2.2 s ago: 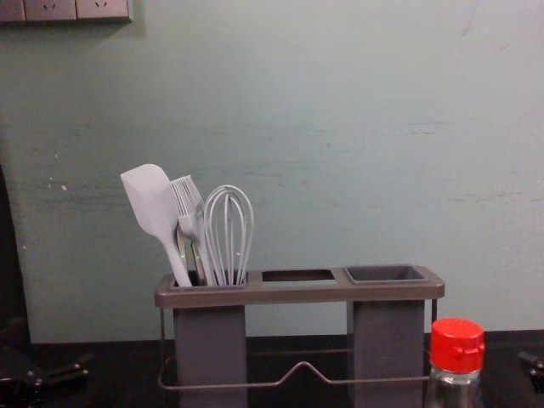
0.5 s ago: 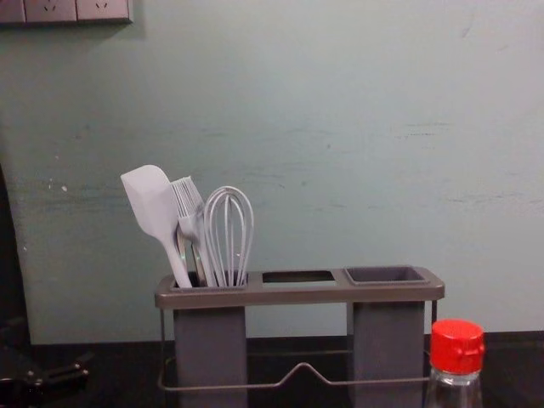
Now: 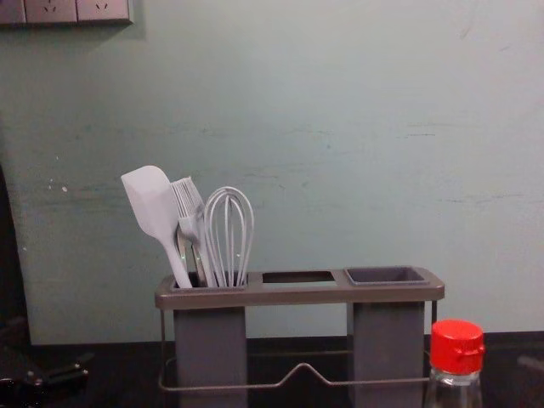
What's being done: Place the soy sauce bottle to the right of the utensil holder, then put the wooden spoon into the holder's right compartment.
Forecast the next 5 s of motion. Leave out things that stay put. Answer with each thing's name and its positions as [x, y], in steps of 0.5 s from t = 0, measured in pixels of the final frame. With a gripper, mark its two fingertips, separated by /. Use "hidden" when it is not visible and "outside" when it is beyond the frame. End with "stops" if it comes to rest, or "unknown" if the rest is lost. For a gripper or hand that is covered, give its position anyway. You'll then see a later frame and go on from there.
soy sauce bottle with red cap: [455, 374] [455, 374] [455, 374] [455, 374] [493, 367] [501, 356] [510, 345] [500, 341] [487, 340] [483, 342] [480, 344]
right gripper: [520, 361]/[542, 336] [435, 369]/[489, 320] [396, 369]/[449, 323] [402, 362]/[437, 330] [451, 331]/[476, 311] [465, 306]/[489, 290] [478, 280]/[502, 269] [470, 274]/[493, 264] [460, 272]/[484, 261] [463, 269]/[496, 253] [466, 267]/[508, 246]

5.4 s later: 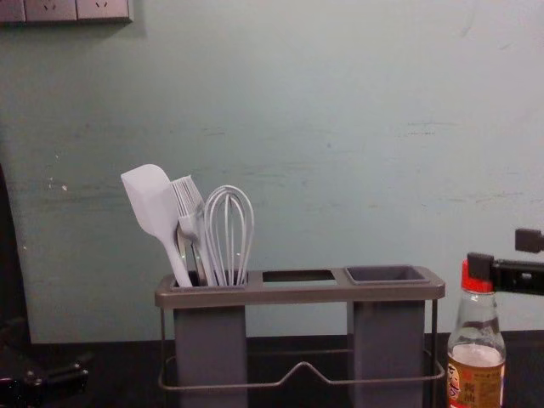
right gripper: [469, 265]/[518, 240] [465, 360]/[511, 323] [474, 405]/[513, 393] outside outside outside outside outside outside outside outside

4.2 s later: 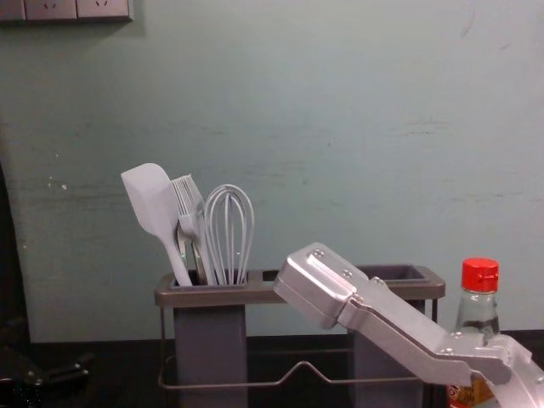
wooden spoon: hidden hidden hidden hidden [445, 225] [431, 156] [407, 138] [392, 157] [377, 177] [370, 199] [375, 225]
right gripper: outside outside outside outside [356, 156]/[413, 147] [363, 88]/[423, 82] [350, 74]/[409, 67] [339, 92]/[396, 85] [327, 111]/[384, 103] [322, 133]/[379, 123] [328, 160]/[384, 150]

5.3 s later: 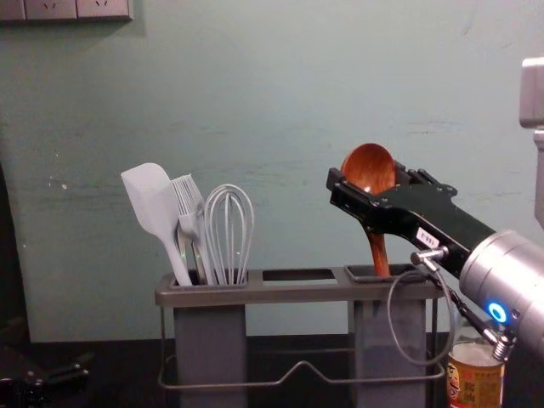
wooden spoon: [376, 241] [378, 257] [386, 265] [396, 268] [403, 270] stops
right gripper: [331, 179]/[387, 169] [334, 198]/[390, 187] [349, 202]/[411, 192] [374, 198]/[442, 188] [417, 217]/[492, 203] [463, 247]/[542, 227] outside outside outside outside [507, 342]/[542, 323]

